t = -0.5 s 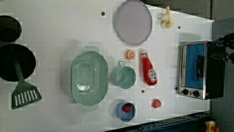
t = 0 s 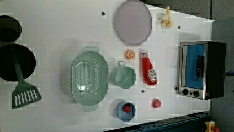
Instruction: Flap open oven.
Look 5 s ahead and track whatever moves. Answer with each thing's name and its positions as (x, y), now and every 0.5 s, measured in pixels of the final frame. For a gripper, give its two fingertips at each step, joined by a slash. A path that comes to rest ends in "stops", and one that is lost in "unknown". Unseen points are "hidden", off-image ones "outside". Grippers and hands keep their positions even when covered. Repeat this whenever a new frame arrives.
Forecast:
blue oven door with black handle: (194, 66) (194, 66) (194, 66) (194, 66) (194, 66) (194, 66) (194, 66) (194, 66) (191, 66) (183, 66) (175, 66)
robot gripper: outside outside (219, 75)/(220, 78) (217, 71)/(217, 73) (211, 68)/(211, 70) (202, 69)/(202, 71) (200, 69)/(200, 71) (199, 68)/(199, 70) (191, 67)/(191, 68) (177, 66)/(177, 68) (164, 66)/(164, 68)

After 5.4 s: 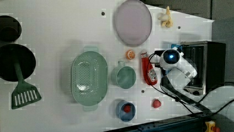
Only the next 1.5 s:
robot gripper: (163, 64)/(163, 66) (172, 55)/(172, 59) (196, 52)/(195, 55) (214, 73)/(214, 76)

